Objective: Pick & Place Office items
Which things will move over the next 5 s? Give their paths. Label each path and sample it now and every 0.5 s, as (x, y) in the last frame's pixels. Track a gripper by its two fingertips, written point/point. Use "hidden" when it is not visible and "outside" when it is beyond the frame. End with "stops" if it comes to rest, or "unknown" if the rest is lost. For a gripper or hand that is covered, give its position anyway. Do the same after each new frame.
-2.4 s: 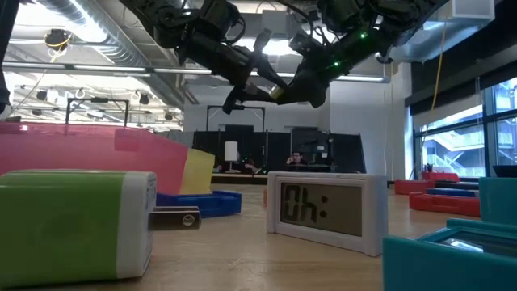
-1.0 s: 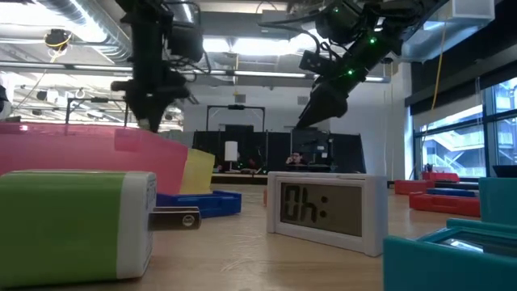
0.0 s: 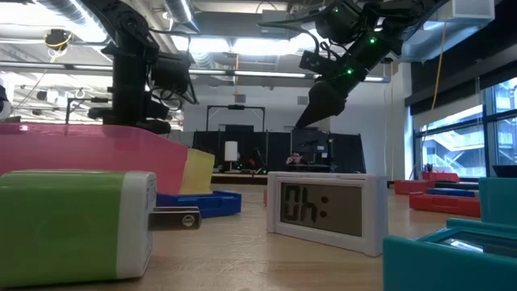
red digital clock: (287, 198) (287, 198) (287, 198) (287, 198) (287, 198) (287, 198) (287, 198) hidden hidden (247, 74) (186, 72)
robot's left gripper: (123, 160)/(133, 164) (124, 159)/(135, 164) (163, 135)/(176, 135) (235, 95)/(241, 82) (275, 109)/(285, 96) (291, 171)/(305, 160) (294, 181)/(305, 184) (284, 202)/(294, 208) (284, 188)/(291, 187) (234, 83)/(241, 70) (121, 100)/(129, 93)
robot's right gripper: (298, 127)/(301, 121) (298, 127)/(301, 121) (299, 128)/(299, 127) (305, 130)/(304, 130) (351, 152)/(347, 147) (359, 154)/(353, 149) (356, 153)/(352, 149) (353, 152)/(348, 147) (353, 152)/(348, 147) (352, 152)/(347, 147) (344, 147)/(342, 139)

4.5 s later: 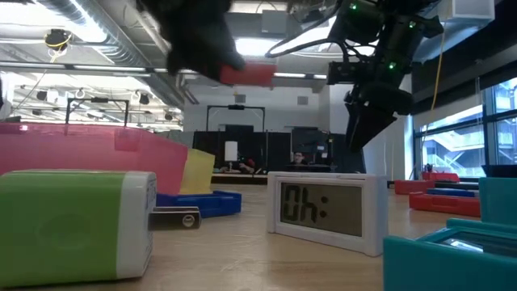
red digital clock: (247, 74) (186, 72) hidden hidden hidden hidden hidden hidden hidden hidden hidden
robot's left gripper: (234, 83)/(241, 70) (121, 100)/(129, 93) (78, 133)/(85, 134) (70, 162)/(71, 170) (57, 139)/(64, 146) (197, 64)/(207, 41) (235, 68)/(244, 28) (234, 129)/(258, 96) (229, 168)/(255, 141) (271, 107)/(253, 87) (245, 173)/(195, 187)
robot's right gripper: (352, 152)/(347, 147) (344, 147)/(342, 139) (343, 147)/(339, 141) (341, 146)/(337, 140) (338, 145)/(334, 139) (338, 145)/(334, 139) (337, 144)/(333, 139) (336, 143)/(332, 138) (335, 143)/(331, 138) (331, 141)/(328, 136) (329, 139)/(326, 135)

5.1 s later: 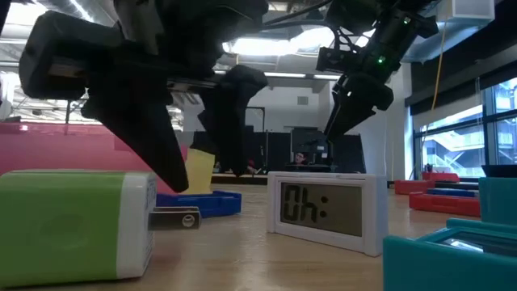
blue digital clock: (196, 205) (196, 205) (225, 175) (226, 175) (227, 175) (227, 175) (205, 168) (149, 148) (92, 129) hidden hidden
robot's left gripper: (243, 175)/(190, 190) (235, 180)/(171, 197) (231, 202)/(169, 223) (221, 206)/(179, 222) (226, 203)/(207, 215) (229, 201)/(220, 210) (217, 189)/(215, 191) (155, 102)/(155, 101) (64, 117)/(61, 119) (50, 150)/(44, 153) (54, 148)/(43, 155)

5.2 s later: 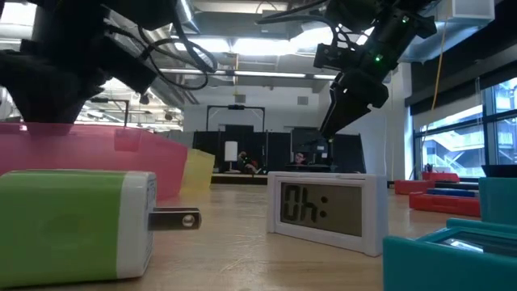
white digital clock: (326, 211) (326, 211) (326, 211) (326, 211) (326, 211) (328, 210) (338, 203) (305, 57) (225, 42) (107, 112) hidden
robot's left gripper: (58, 143)/(47, 152) (106, 107)/(101, 113) (214, 74)/(215, 71) (268, 88)/(263, 82) (292, 141)/(273, 127) (299, 197)/(281, 204) (300, 188)/(294, 188) (279, 61)/(280, 56) (211, 43)/(213, 39) (94, 103)/(95, 102) (77, 119)/(75, 120)
robot's right gripper: (323, 136)/(322, 132) (322, 135)/(318, 129) (302, 119)/(310, 124) stops

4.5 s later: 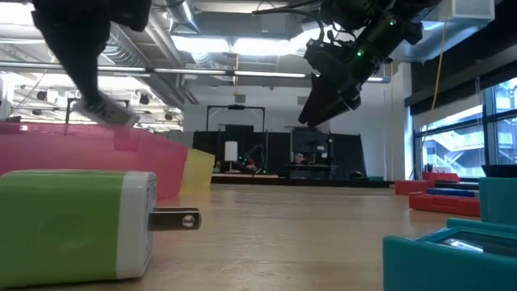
green and white charger: (82, 227) (82, 227) (82, 227) (82, 227) (82, 227) (82, 227) (82, 227) (82, 227) (82, 227) (82, 227) (113, 192)
robot's left gripper: (94, 103)/(95, 102) (77, 119)/(75, 120) (125, 120)/(124, 120) (221, 6)/outside (190, 45)/outside (155, 121)/(111, 65) (151, 120)/(103, 60) (187, 110)/(184, 57) (159, 162)/(131, 118) (135, 221)/(66, 241) (125, 231)/(99, 239)

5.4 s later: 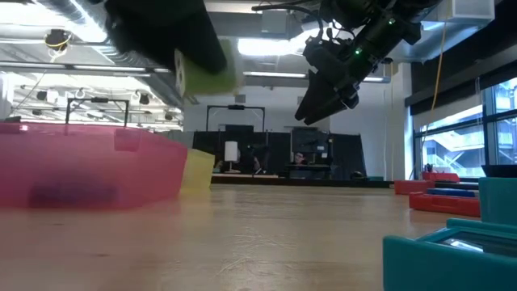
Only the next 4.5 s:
green and white charger: (208, 67) (174, 47) (147, 112) hidden hidden hidden hidden hidden hidden hidden
red digital clock: (414, 188) (414, 188) (414, 188) (414, 188) (414, 188) (414, 188) (414, 188) (414, 188) (412, 188) (397, 184)
robot's left gripper: (213, 87)/(222, 74) (176, 48)/(186, 48) (144, 115)/(152, 121) (158, 152)/(167, 155) (160, 155)/(171, 157) (180, 141)/(191, 140) (226, 111)/(236, 103) (247, 62)/(257, 45) (247, 36)/(258, 17) (248, 34)/(259, 15)
robot's right gripper: (297, 119)/(306, 123) (289, 110)/(298, 116) (285, 106)/(295, 112) (285, 105)/(294, 113) (286, 107)/(295, 114) (348, 108)/(351, 115) (405, 141)/(415, 134) (409, 181)/(423, 175) (410, 193)/(422, 189) (398, 191)/(405, 191)

